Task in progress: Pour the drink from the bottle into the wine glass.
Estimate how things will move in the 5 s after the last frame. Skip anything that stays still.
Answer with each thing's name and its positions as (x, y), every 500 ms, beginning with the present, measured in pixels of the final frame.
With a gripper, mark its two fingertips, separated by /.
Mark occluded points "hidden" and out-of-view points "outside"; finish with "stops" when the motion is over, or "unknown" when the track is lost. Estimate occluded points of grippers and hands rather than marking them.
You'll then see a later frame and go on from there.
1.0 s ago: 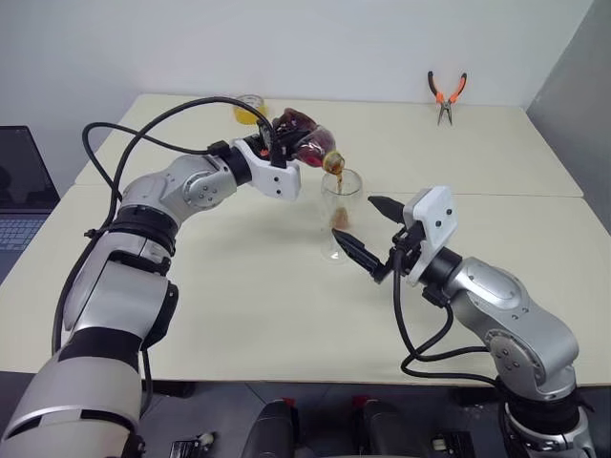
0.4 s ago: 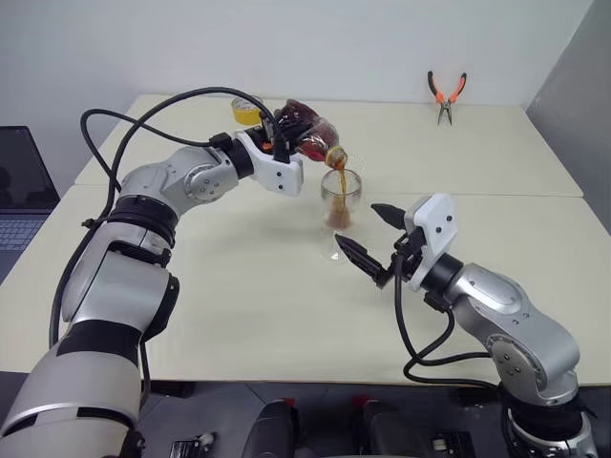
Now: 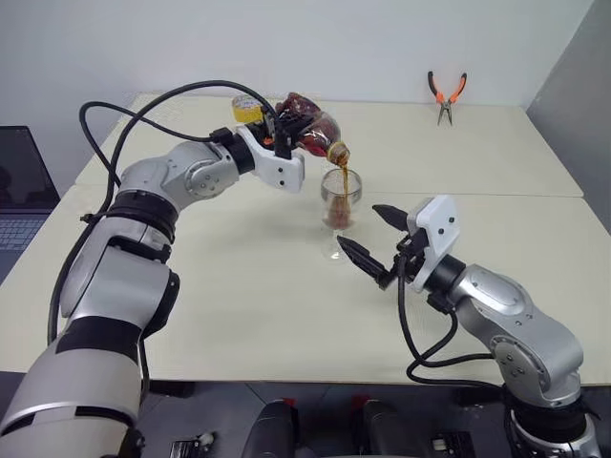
clear plastic drink bottle with red label: (311, 126) (310, 130) (309, 130) (308, 128) (308, 127) (306, 129) (296, 139) (270, 156) (225, 191) (222, 196) (223, 198)
left gripper: (315, 116)/(301, 140) (313, 119)/(300, 143) (311, 118)/(299, 142) (311, 117)/(299, 141) (310, 115)/(298, 140) (308, 119)/(297, 142) (292, 130)/(293, 150) (256, 150)/(284, 163) (209, 191)/(239, 194) (206, 196)/(236, 198) (194, 209)/(247, 211)
right gripper: (336, 236)/(371, 206) (341, 232)/(378, 197) (340, 242)/(375, 203) (341, 248)/(376, 210) (342, 248)/(376, 210) (341, 247)/(376, 209) (339, 250)/(373, 211) (333, 259)/(365, 217) (320, 259)/(349, 212) (315, 251)/(345, 205) (315, 253)/(345, 208)

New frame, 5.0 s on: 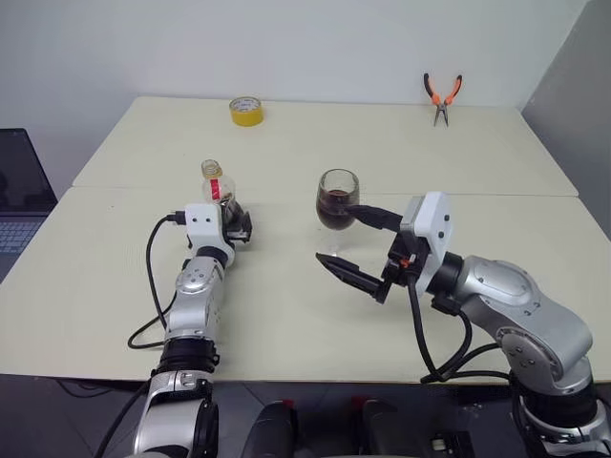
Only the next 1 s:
left gripper: (194, 209)/(247, 211) (179, 232)/(231, 231) (180, 236)/(232, 235)
right gripper: (315, 253)/(345, 208) (365, 257)/(398, 231) (430, 235)/(474, 232)

